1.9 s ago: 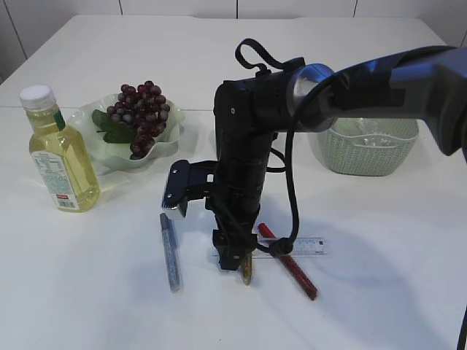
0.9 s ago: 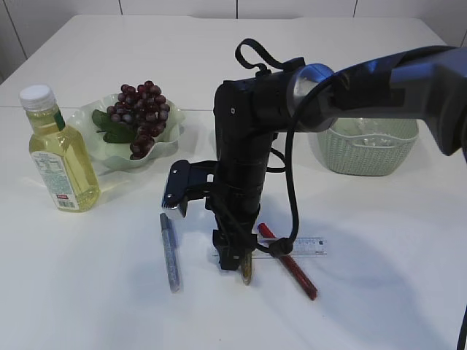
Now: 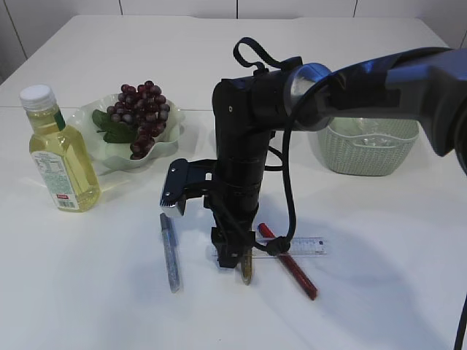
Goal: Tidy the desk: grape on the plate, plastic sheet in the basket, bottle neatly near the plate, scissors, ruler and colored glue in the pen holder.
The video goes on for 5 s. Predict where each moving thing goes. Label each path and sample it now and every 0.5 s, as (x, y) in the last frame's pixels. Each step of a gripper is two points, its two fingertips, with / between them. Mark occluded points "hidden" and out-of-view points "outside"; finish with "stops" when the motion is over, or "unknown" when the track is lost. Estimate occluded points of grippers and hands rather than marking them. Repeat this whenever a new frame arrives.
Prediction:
clear plastic ruler: (270, 247) (270, 247) (270, 247) (270, 247) (270, 247) (269, 249) (270, 248) (266, 240) (250, 210) (244, 196) (245, 179)
robot's right gripper: (227, 264)/(226, 235) (228, 263)/(226, 236) (227, 262)/(226, 237) (227, 261)/(226, 238) (228, 265)/(227, 242) (229, 262)/(228, 244) (230, 261)/(229, 244) (226, 253)/(225, 236) (201, 205)/(209, 191) (207, 177)/(223, 166) (210, 157)/(228, 149)

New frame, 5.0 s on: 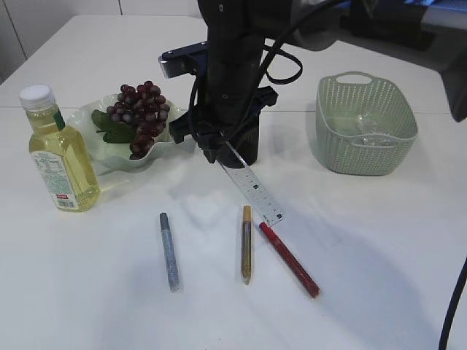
clear plastic ruler: (245, 178) (246, 163) (243, 137) (242, 88) (238, 56) (232, 42) (228, 50) (231, 63) (232, 72) (232, 74) (231, 76)
robot's right gripper: (211, 156)/(229, 147) (212, 139)/(230, 130) (210, 106)/(229, 95) (210, 49)/(230, 39) (216, 6)/outside (220, 2)/outside (214, 13)/(234, 7) (222, 21)/(241, 15) (220, 40)/(237, 35) stops

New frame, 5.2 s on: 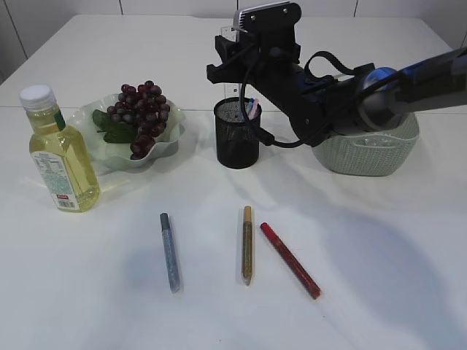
clear plastic ruler: (231, 77) (239, 112) (243, 128) stops
robot's right gripper: (219, 43)/(237, 38) (217, 48)/(239, 42) (218, 48)/(240, 43) (231, 34)/(254, 29) (255, 44)/(281, 43) (285, 106)/(313, 102) (273, 153)/(301, 150) (294, 218)/(322, 210) (281, 247)/(305, 236) (271, 250)/(293, 239) (275, 266)/(297, 255)

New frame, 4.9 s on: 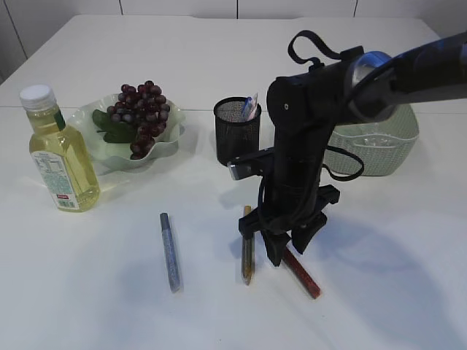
red glitter glue pen: (290, 260) (289, 261) (288, 262) (283, 244) (282, 205) (264, 132) (233, 50) (223, 43) (227, 45) (231, 54) (231, 61)
robot's right gripper: (273, 259)/(295, 248) (275, 266)/(297, 255) (282, 262)/(288, 258) (278, 250)/(284, 247) (282, 217)/(288, 214) (260, 141)/(266, 139) (229, 55)/(235, 53) (215, 40)/(220, 38) (221, 54)/(226, 52) (227, 59)/(232, 57) (227, 61)/(232, 59)

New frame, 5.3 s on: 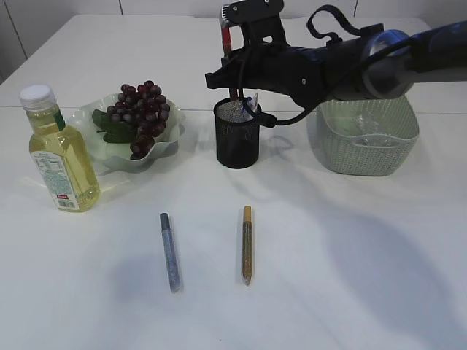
red glitter glue pen: (230, 65) (238, 122) (234, 129) (234, 128) (234, 128) (234, 128) (234, 128) (234, 128) hidden hidden hidden
robot's right gripper: (225, 64)/(232, 62) (220, 67)/(236, 62) (216, 63)/(234, 58) (220, 75)/(240, 72) (234, 83)/(256, 81) (243, 76)/(266, 74) (254, 88)/(280, 92) (238, 124)/(264, 128) (228, 180)/(253, 181) (231, 204)/(254, 204) (231, 211)/(255, 212)

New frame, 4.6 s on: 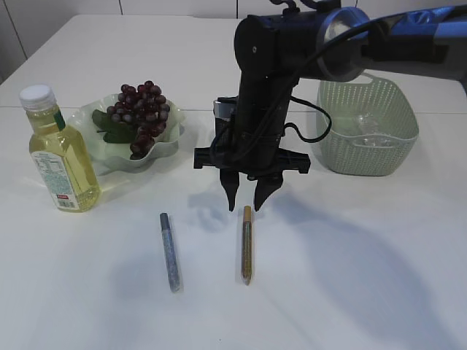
gold glitter glue pen: (247, 245) (247, 245) (247, 245) (247, 245) (247, 245) (247, 245) (245, 240) (240, 231) (226, 205) (231, 191) (238, 124)
robot's right gripper: (231, 204)/(254, 204) (231, 220)/(254, 221) (236, 227)/(258, 228) (236, 235)/(258, 235) (236, 238)/(256, 238) (243, 238)/(250, 238) (243, 238)/(250, 238) (233, 224)/(240, 223) (217, 201)/(224, 199) (222, 189)/(228, 186) (221, 137)/(227, 134)

